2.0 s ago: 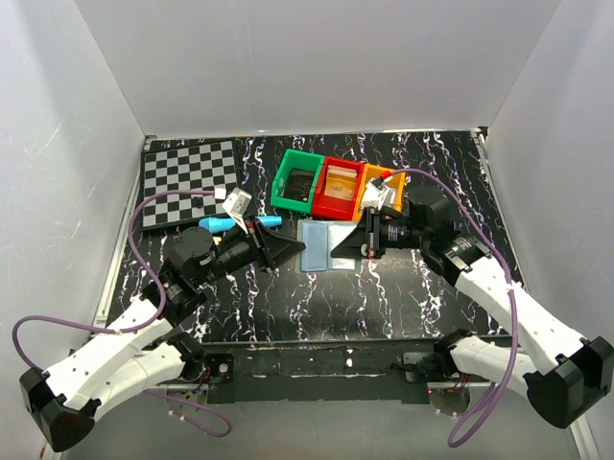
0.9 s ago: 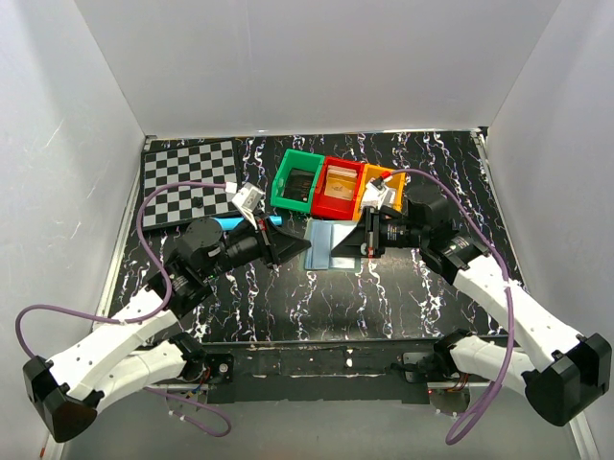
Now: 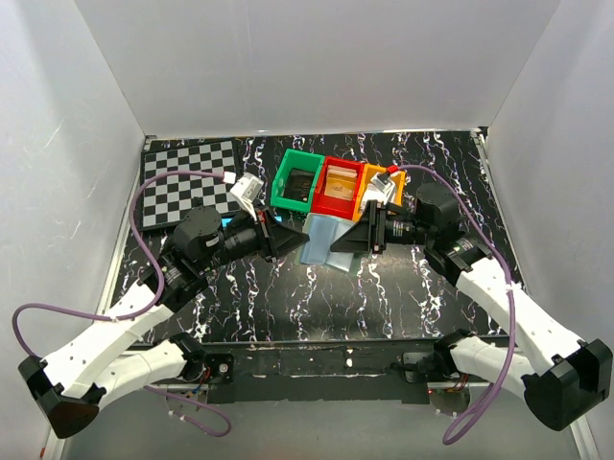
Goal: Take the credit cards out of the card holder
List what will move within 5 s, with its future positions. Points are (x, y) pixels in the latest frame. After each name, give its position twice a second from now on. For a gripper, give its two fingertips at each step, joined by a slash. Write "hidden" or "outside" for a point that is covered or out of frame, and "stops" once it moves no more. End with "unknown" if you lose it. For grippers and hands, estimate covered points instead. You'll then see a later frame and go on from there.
pale green card holder: (331, 243) (329, 243) (326, 242) (325, 243) (328, 243) (325, 241) (324, 240) (325, 240) (327, 250) (324, 257) (315, 271)
black credit card: hidden hidden (317, 241) (319, 241) (319, 243) (315, 240) (316, 239) (317, 240) (317, 249) (314, 256) (303, 271)
robot's left gripper: (308, 235)/(308, 235) (306, 234)/(306, 234) (306, 232)/(306, 232) (305, 232)/(305, 232) (301, 232)/(301, 232) (297, 232)/(297, 232) (300, 231)/(300, 231) (301, 231)/(301, 231) (283, 243)/(300, 245) (263, 247)/(281, 245) (265, 258)/(284, 255)
robot's right gripper: (332, 246)/(336, 246) (331, 245)/(333, 246) (330, 248)/(330, 248) (330, 248)/(331, 249) (337, 242)/(340, 244) (341, 238)/(342, 242) (344, 234)/(341, 238) (342, 239)/(342, 240) (344, 250)/(344, 250) (338, 256)/(338, 256) (326, 271)/(326, 271)

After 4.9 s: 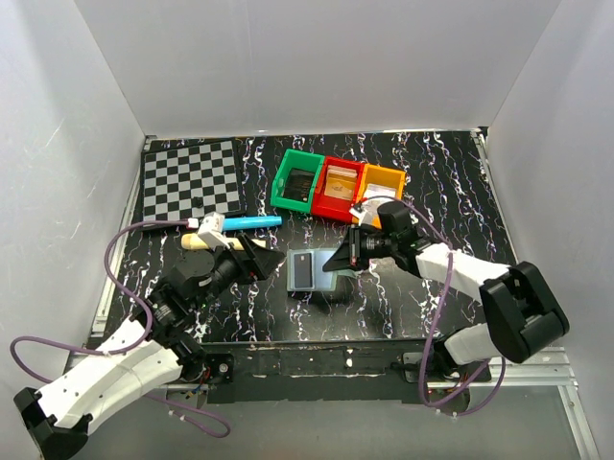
pale green card holder: (315, 270) (318, 278) (321, 285) (322, 289) (323, 290) (323, 289) stops
black credit card: (302, 270) (306, 277) (310, 283) stops
robot's left gripper: (264, 256)/(283, 253) (279, 264)/(296, 262) (281, 265)/(298, 263) (282, 264)/(300, 263) (298, 273)/(305, 273) (300, 277)/(307, 276) (302, 282)/(309, 282) (305, 280)/(312, 279) stops
robot's right gripper: (325, 267)/(325, 267) (332, 284)/(332, 284) (345, 284)/(359, 288) (340, 272)/(347, 271) (343, 296)/(348, 296) (345, 296)/(350, 296) (344, 291)/(349, 291) (344, 272)/(356, 271) (325, 276)/(332, 276) (324, 283)/(331, 284) (323, 281)/(329, 282)

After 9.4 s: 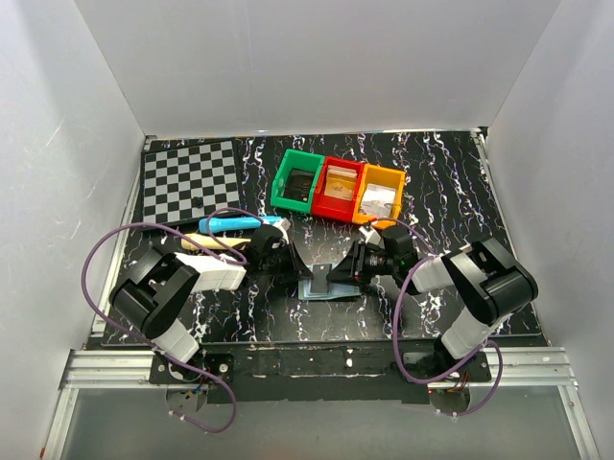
black credit card: (320, 279) (321, 279) (322, 278) (323, 278) (324, 278) (326, 277) (329, 277) (330, 277) (331, 277) (336, 276) (342, 272)
robot's right gripper: (327, 276)/(331, 279) (328, 276)/(331, 279) (327, 276)/(331, 280) (325, 272)/(329, 276) (326, 273)/(329, 275) (330, 272)/(332, 274) (333, 273)/(334, 274) (334, 273)/(335, 274) (337, 274)/(337, 274) (342, 274)/(342, 274) (346, 275)/(346, 275)

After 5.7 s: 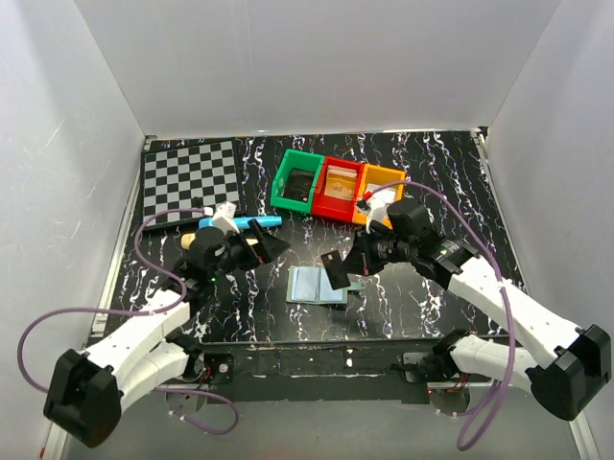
black credit card: (335, 270) (322, 292) (316, 300) (315, 296) (307, 273) (306, 259) (306, 250) (311, 252) (315, 255) (321, 273) (323, 285)
robot's left gripper: (269, 251)/(289, 244) (288, 254)/(293, 266) (305, 275)/(307, 285) (309, 289)/(309, 289) (297, 261)/(297, 261) (291, 239)/(291, 239) (298, 244)/(298, 244) (298, 243)/(298, 243) (274, 225)/(283, 244) (308, 217)/(308, 236) (321, 261)/(322, 268)
robot's right gripper: (340, 267)/(340, 267) (328, 292)/(328, 292) (316, 294)/(316, 294) (316, 295)/(316, 295) (341, 261)/(348, 254) (337, 255)/(342, 245) (326, 254)/(328, 246) (320, 256)/(320, 254) (329, 261)/(329, 261) (338, 284)/(338, 284) (338, 288)/(338, 288)

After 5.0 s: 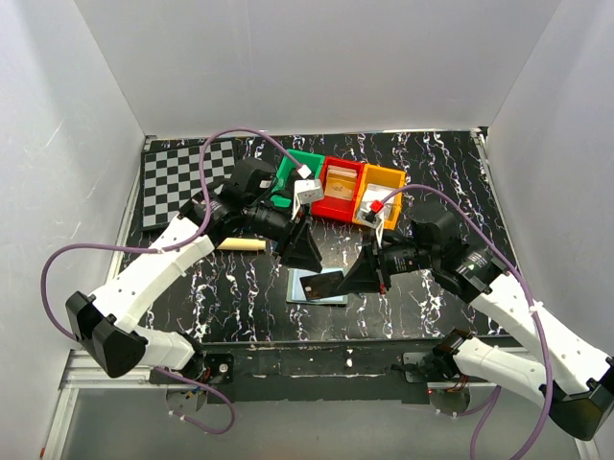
black credit card: (322, 285) (322, 285) (320, 285) (320, 282) (319, 282) (305, 252) (292, 221) (284, 190) (284, 189) (288, 192) (291, 198)
robot's left gripper: (321, 261)/(322, 268) (320, 263)/(321, 272) (318, 266)/(319, 274) (319, 270)/(319, 273) (318, 274)/(318, 274) (308, 250)/(308, 250) (280, 215)/(280, 215) (283, 184)/(283, 184) (280, 191)/(280, 191) (282, 192)/(282, 192) (283, 200)/(283, 200)
robot's right gripper: (338, 287)/(338, 287) (337, 287)/(337, 287) (336, 287)/(336, 287) (334, 284)/(334, 284) (334, 284)/(334, 282) (345, 277)/(356, 260) (356, 267)/(371, 254) (363, 248)/(388, 243) (353, 202)/(379, 203) (350, 195)/(374, 195) (351, 205)/(371, 203)

